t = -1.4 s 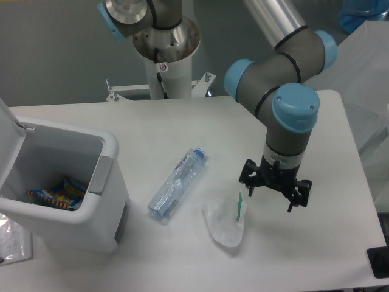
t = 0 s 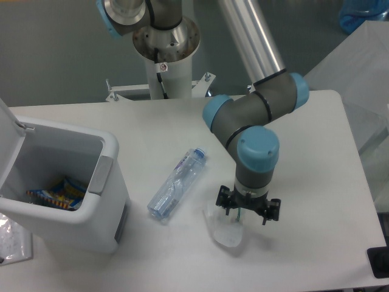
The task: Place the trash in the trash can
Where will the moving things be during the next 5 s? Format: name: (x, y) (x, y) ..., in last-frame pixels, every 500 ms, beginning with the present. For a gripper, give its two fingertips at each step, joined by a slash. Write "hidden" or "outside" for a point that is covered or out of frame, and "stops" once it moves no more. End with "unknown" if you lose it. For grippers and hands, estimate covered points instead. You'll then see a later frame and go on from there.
crumpled white plastic wrapper: (226, 222) (221, 225) (217, 228) (212, 231) (175, 211) (110, 189) (45, 166) (66, 189) (78, 201) stops
gripper: (264, 222)/(230, 213) (238, 215)/(238, 215) (241, 219)/(241, 219) (232, 227)/(232, 227) (201, 207)/(201, 207) (132, 176)/(132, 176) (73, 167)/(64, 161) (88, 175)/(44, 146) (158, 195)/(115, 173) (206, 220)/(168, 207) (185, 218)/(152, 205)

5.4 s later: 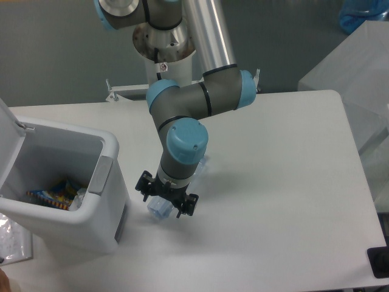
clear plastic bottle: (177, 185) (177, 185) (177, 186) (179, 187) (190, 192) (187, 198) (166, 206) (146, 213) (111, 204) (74, 194) (37, 184)
gripper: (177, 214)/(146, 199) (182, 208)/(153, 193) (183, 211)/(156, 196) (176, 211)/(164, 204) (191, 209)/(178, 203) (194, 223)/(179, 216) (173, 237)/(153, 230) (157, 232)/(134, 220) (112, 207)/(89, 189) (32, 201)/(13, 180) (32, 203)/(10, 175)

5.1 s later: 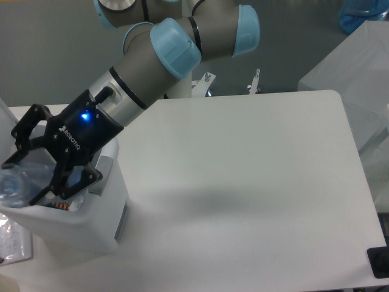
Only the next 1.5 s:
clear plastic bottle: (33, 182) (51, 189) (69, 195) (79, 199)
gripper: (36, 202)/(9, 169) (95, 204)/(59, 165) (243, 220)/(200, 195) (315, 217)/(273, 205)

